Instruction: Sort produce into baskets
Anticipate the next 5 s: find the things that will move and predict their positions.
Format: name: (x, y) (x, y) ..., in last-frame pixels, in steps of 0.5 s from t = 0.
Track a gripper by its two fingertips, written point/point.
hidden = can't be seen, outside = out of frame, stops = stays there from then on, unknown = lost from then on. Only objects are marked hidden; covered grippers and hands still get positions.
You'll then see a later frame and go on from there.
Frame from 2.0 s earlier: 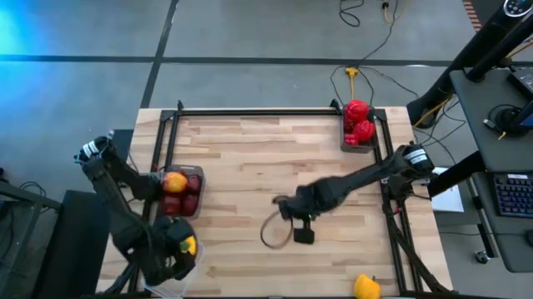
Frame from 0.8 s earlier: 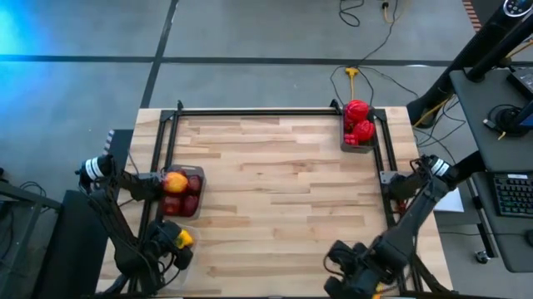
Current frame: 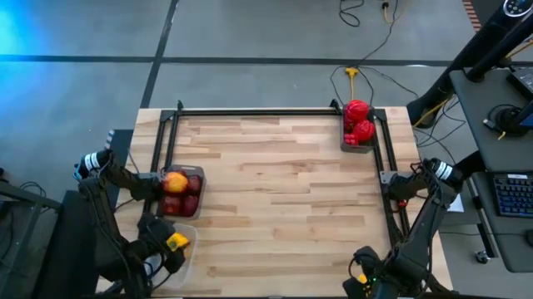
yellow bell pepper: (366, 288) hidden hidden hidden (327, 281) (271, 252) (253, 241) (244, 237) (241, 239) (238, 240) (223, 243)
robot's left gripper: (174, 224)/(188, 243) (198, 215)/(212, 234) (200, 218)/(213, 238) (199, 222)/(212, 241) (186, 226)/(197, 250) (178, 239)/(187, 260) (215, 226)/(226, 246) (231, 225)/(235, 247) (251, 236)/(248, 258) (251, 235)/(252, 254) (229, 233)/(227, 252)
robot's right gripper: (357, 294)/(377, 284) (358, 294)/(382, 290) (359, 296)/(383, 293) (345, 292)/(368, 289) (320, 290)/(341, 285) (272, 265)/(278, 244) (252, 246)/(252, 225) (253, 252)/(252, 231) (257, 257)/(255, 235) (266, 252)/(266, 230) (285, 230)/(289, 207)

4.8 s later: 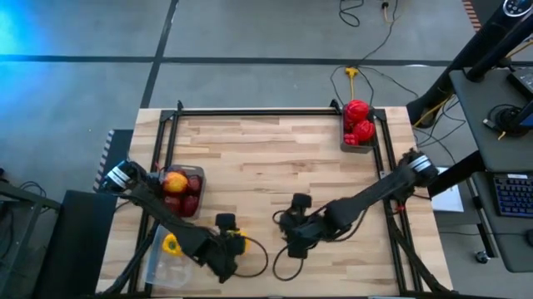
yellow bell pepper: (236, 241) (204, 246) (172, 252) (167, 253) hidden hidden (164, 257) stops
robot's left gripper: (239, 232)/(238, 250) (190, 255)/(188, 277) (165, 249)/(169, 269) (159, 244)/(164, 268) (179, 244)/(191, 266) (227, 196)/(230, 209) (258, 153)/(258, 153) (218, 143)/(218, 143) (218, 151)/(218, 151) (215, 158)/(215, 158) (211, 169)/(211, 170)
robot's right gripper: (282, 238)/(284, 215) (286, 234)/(291, 211) (287, 244)/(291, 221) (291, 244)/(293, 221) (302, 227)/(297, 201) (321, 192)/(320, 190) (324, 183)/(324, 183) (338, 149)/(338, 148) (338, 153)/(338, 153) (336, 162)/(336, 162) (331, 174)/(331, 174)

